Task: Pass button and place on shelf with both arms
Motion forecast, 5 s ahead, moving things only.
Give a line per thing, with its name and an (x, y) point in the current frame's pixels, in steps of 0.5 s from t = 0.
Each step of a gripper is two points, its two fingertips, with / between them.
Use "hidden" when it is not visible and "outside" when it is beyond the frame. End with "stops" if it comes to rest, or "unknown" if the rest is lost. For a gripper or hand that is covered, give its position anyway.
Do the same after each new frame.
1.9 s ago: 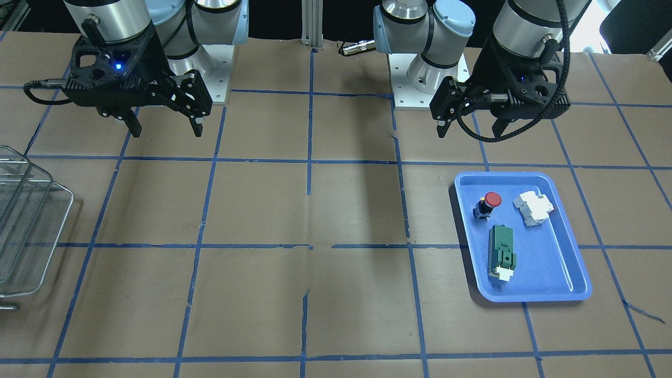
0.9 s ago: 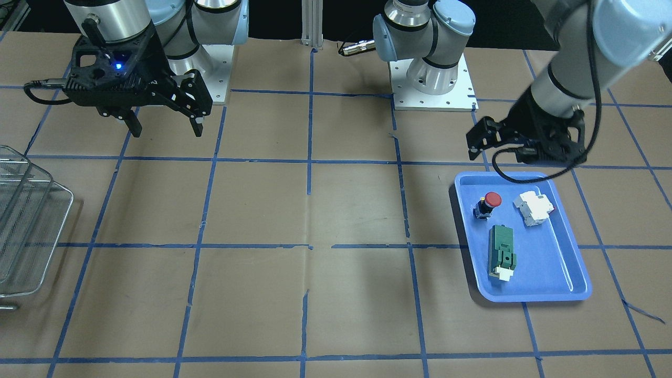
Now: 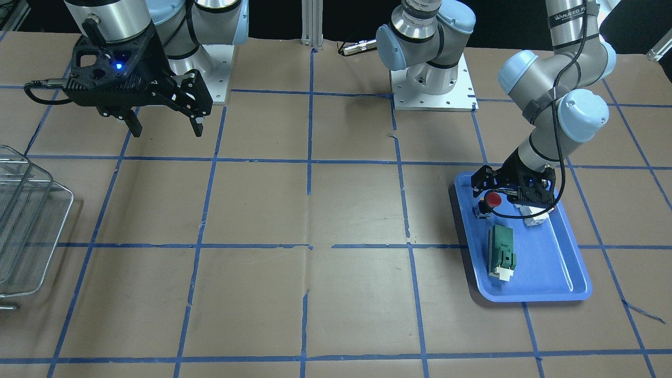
red push button: (487, 205) (487, 205) (489, 203) (491, 200) (478, 183) (404, 146) (324, 109) (296, 90) (279, 80) (269, 77) (268, 82)
robot's left gripper: (509, 201)/(474, 195) (503, 206)/(470, 200) (496, 207)/(474, 203) (498, 204)/(484, 202) (486, 183)/(472, 181) (399, 145)/(388, 137) (328, 113)/(324, 100) (301, 95)/(302, 81) (279, 83)/(279, 66) (276, 83)/(275, 66) (275, 92)/(274, 75)
robot's right gripper: (197, 133)/(142, 134) (197, 133)/(142, 134) (197, 133)/(142, 134) (197, 133)/(142, 134) (197, 133)/(142, 134) (194, 134)/(138, 134) (130, 133)/(76, 129) (76, 115)/(46, 121) (88, 87)/(82, 112) (114, 81)/(118, 109) (171, 79)/(171, 106)

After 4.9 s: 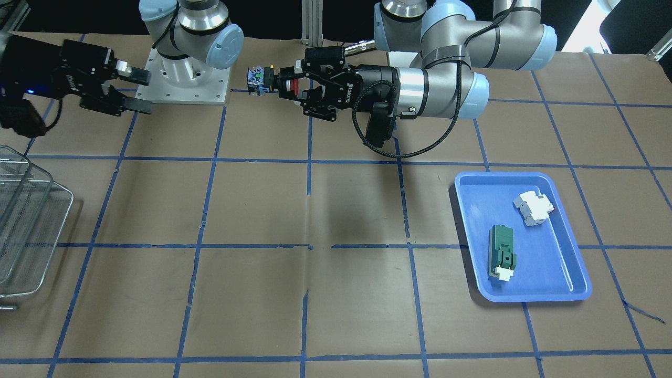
robot's left gripper: (275, 89)/(275, 72) (274, 97)/(273, 80) (273, 95)/(272, 78) (272, 94)/(271, 76) (272, 94)/(271, 77) (272, 94)/(271, 77) (272, 94)/(271, 77) (272, 95)/(272, 78) (279, 101)/(277, 61) (319, 134)/(309, 99) (388, 186)/(364, 174)
robot's right gripper: (151, 80)/(153, 107) (210, 72)/(210, 101) (241, 59)/(240, 91) (249, 56)/(248, 87) (252, 64)/(250, 90) (251, 70)/(250, 94) (255, 68)/(254, 81) (255, 68)/(254, 80) (240, 72)/(239, 85) (166, 107)/(161, 118) (45, 157)/(28, 163)

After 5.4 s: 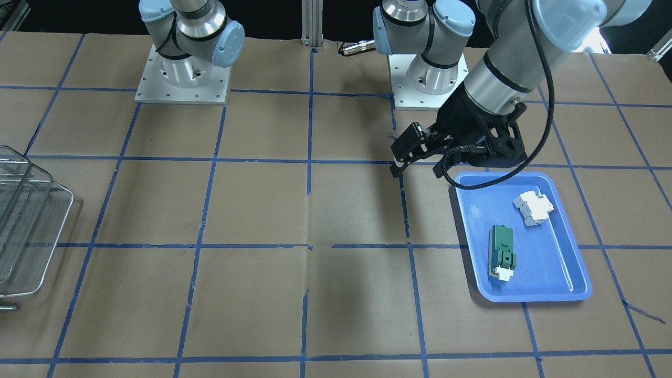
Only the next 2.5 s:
robot's left gripper: (429, 177)/(392, 175) (483, 147)/(434, 154) (483, 137)/(433, 139) (478, 137)/(427, 134) stops
robot's right gripper: outside outside outside outside (63, 144)/outside (171, 136)/(112, 135)

